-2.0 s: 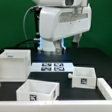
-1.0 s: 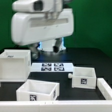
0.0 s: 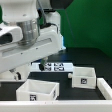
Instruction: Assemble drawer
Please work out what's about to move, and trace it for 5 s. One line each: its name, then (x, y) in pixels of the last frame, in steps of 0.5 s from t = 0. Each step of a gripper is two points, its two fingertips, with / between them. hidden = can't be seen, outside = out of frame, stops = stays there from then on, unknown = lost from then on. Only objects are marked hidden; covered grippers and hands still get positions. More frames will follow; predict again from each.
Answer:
large white drawer tray: (38, 92) (38, 92) (38, 92) (38, 92) (35, 91) (30, 89) (16, 89) (15, 91) (18, 90) (19, 90) (19, 90)
gripper: (20, 78)/(40, 71) (13, 80)/(35, 75) (10, 84)/(31, 79) (8, 91)/(29, 87) (17, 90)/(22, 89) (12, 91)/(13, 90) outside outside/(4, 90) (2, 85)/(23, 79) (25, 73)/(47, 67) (33, 73)/(55, 68)

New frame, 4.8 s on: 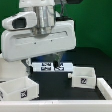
small white drawer with knob: (84, 78) (84, 78) (84, 78) (84, 78) (82, 78) (77, 74) (66, 67) (58, 68) (58, 69) stops
gripper: (33, 73)/(54, 68) (54, 65)/(73, 62) (63, 66)/(81, 64) (63, 79)/(80, 77) (65, 79)/(76, 78) (70, 78)/(71, 78) (57, 65)/(58, 65) (50, 70)/(50, 70) (45, 70)/(55, 69) (45, 70)/(61, 69) (45, 69)/(61, 68)

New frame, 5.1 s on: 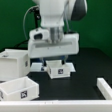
gripper: (46, 65)/(62, 63) (45, 53)/(62, 51) (39, 55)/(54, 51) (40, 55)/(54, 51) (39, 51)/(48, 47) (40, 51)/(42, 47) (40, 50)/(32, 46) (38, 52)/(23, 50) (32, 53)/(16, 52) (31, 55)/(16, 53) (29, 57)/(15, 54)

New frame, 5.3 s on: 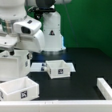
white drawer housing: (12, 65) (12, 65) (12, 65) (12, 65) (12, 65) (12, 64) (11, 63) (10, 62) (10, 56) (12, 48) (11, 49)
gripper: (28, 58)/(13, 55) (29, 60)/(14, 56) (28, 60)/(14, 56) (27, 58)/(13, 53) (29, 61)/(15, 55) (25, 60)/(18, 57) (22, 58)/(21, 58) (18, 56)/(17, 55) (17, 52)/(16, 51) (18, 44)/(17, 44) (18, 47)/(18, 46)

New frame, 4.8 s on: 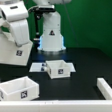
white drawer housing: (13, 49) (9, 48) (13, 49) (13, 49) (13, 49) (18, 50) (41, 49) (43, 47) (58, 47) (63, 48) (73, 48)
gripper: (19, 46)/(18, 45) (14, 43)/(14, 43) (21, 45)/(20, 45) (21, 45)/(20, 45) (21, 45)/(20, 45) (26, 47)/(27, 47) (45, 44)/(45, 44) (46, 43)/(47, 43) (59, 41)/(60, 42) (60, 43)/(62, 44) (62, 42)/(64, 43)

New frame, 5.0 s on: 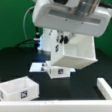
white drawer housing: (73, 48) (71, 49) (74, 53) (77, 56) (74, 64) (72, 70) (78, 74) (81, 74) (81, 76) (82, 78) (81, 79)
gripper: (62, 42)/(64, 43) (58, 45)/(60, 45) (59, 49)/(61, 49) (58, 55)/(60, 55) (50, 60)/(52, 60) (50, 65)/(51, 65) (57, 67)/(58, 68) (62, 67)/(63, 68) (61, 65)/(64, 69) (58, 62)/(67, 72) (54, 64)/(63, 74)

